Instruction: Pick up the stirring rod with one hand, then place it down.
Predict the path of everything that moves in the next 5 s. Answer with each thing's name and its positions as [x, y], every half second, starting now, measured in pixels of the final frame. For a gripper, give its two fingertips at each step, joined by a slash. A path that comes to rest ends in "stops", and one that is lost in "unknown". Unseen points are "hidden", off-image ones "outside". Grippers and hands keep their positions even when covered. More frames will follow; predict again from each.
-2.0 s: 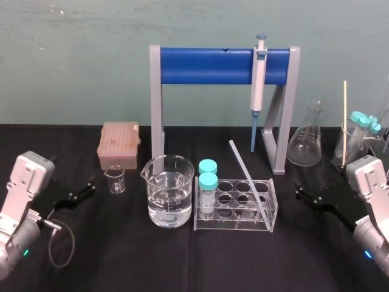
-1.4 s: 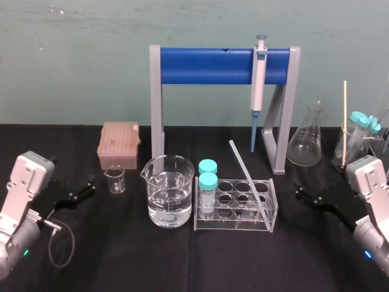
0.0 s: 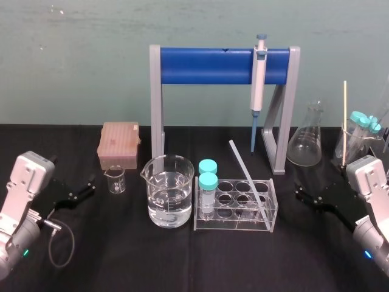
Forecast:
white translucent stirring rod: [250, 185] [250, 185] [250, 185] [250, 185] [250, 185] [250, 185] [250, 185] [250, 185] [252, 183] [253, 169] [262, 110]
robot's right gripper: [295, 182]/[328, 165] [295, 182]/[329, 165] [289, 176]/[321, 157] [253, 165]/[281, 142] [229, 164]/[252, 143] [223, 167]/[244, 147] [223, 167]/[244, 148] [227, 162]/[239, 151] [234, 159]/[237, 157] [237, 149]/[239, 147] [256, 66]/[259, 64]

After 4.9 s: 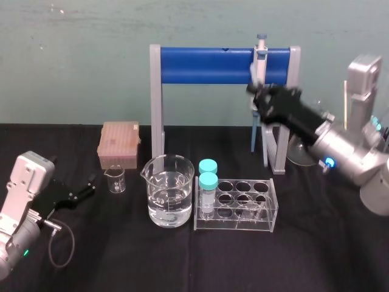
white translucent stirring rod: [259, 115] [275, 92] [274, 111] [274, 118] stops
robot's right gripper: [249, 84]/[251, 82] [266, 67]/[269, 65] [265, 91]/[267, 89] stops

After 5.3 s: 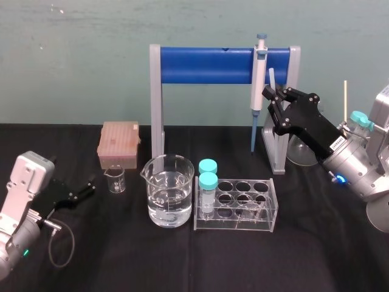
white translucent stirring rod: [274, 117] [268, 127] [261, 138] [256, 147] [253, 154] [249, 163] [248, 172] [249, 179] [249, 179] [249, 185] [250, 185]
robot's right gripper: [265, 90]/[267, 88] [259, 93]/[261, 91] [249, 108]/[252, 106] [242, 121]/[244, 119] [240, 128]/[242, 126] [233, 137]/[235, 136] [229, 152]/[231, 150] [230, 155]/[232, 153] [230, 154]/[232, 153] [225, 156]/[233, 148] [220, 161]/[237, 144]

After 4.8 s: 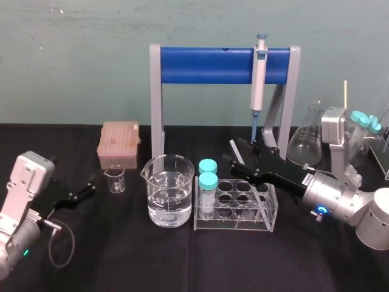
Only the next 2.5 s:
robot's right gripper: [222, 159]/[235, 146] [220, 161]/[239, 142] [257, 107]/[286, 87] [286, 142]/[316, 130] [288, 145]/[318, 134] unknown

